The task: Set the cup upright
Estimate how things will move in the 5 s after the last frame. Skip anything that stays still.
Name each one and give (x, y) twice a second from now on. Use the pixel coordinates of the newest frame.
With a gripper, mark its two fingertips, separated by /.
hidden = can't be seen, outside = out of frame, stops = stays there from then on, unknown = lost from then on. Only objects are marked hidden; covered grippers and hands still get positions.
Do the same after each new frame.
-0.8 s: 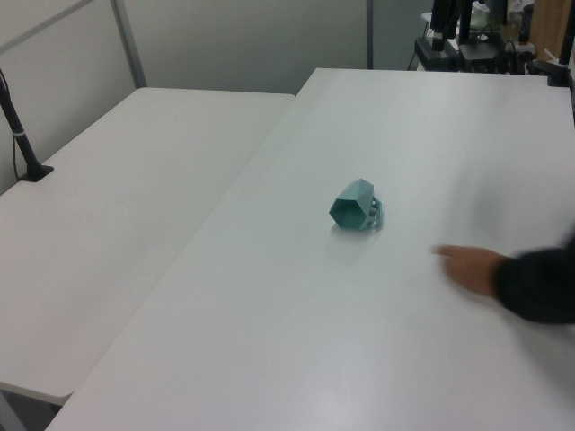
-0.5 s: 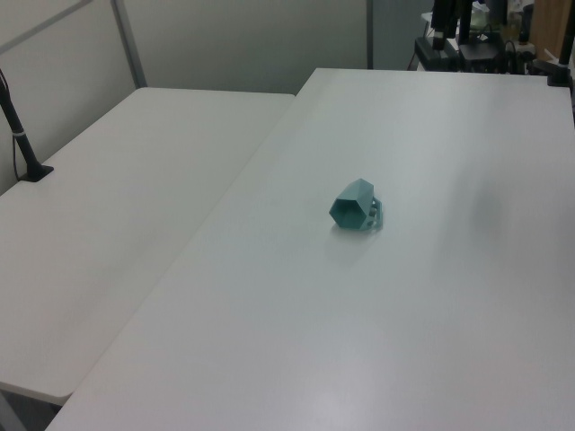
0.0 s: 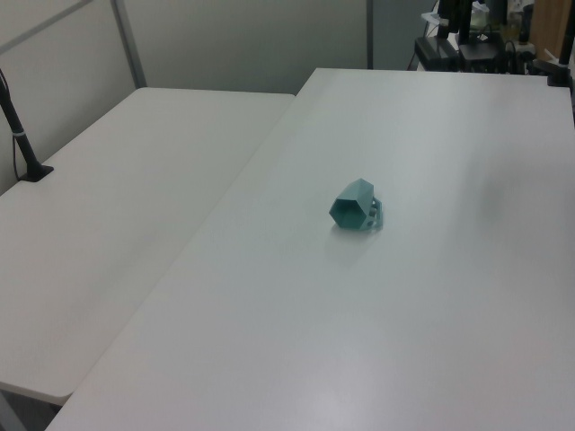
gripper: (453, 31)/(443, 37) (451, 32)/(441, 37) (432, 26)/(424, 39) (394, 61)/(380, 89) (366, 107)/(355, 147) (358, 148)/(351, 189) (357, 170)/(353, 211) (356, 172)/(352, 213) (354, 174)/(350, 209) (351, 184)/(350, 194) (353, 184)/(352, 190)

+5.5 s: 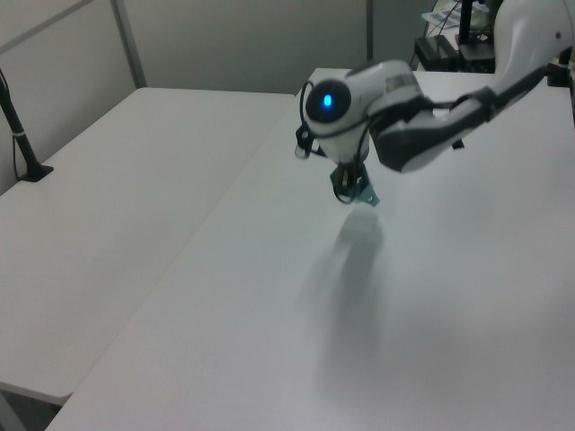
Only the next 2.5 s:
teal faceted cup: (354, 182) (369, 167) (387, 177) (394, 186) stops
gripper: (357, 167)/(357, 169) (377, 152)/(376, 153) (392, 157)/(391, 157) (403, 175)/(402, 176) (411, 158)/(393, 171) (410, 101)/(389, 114)

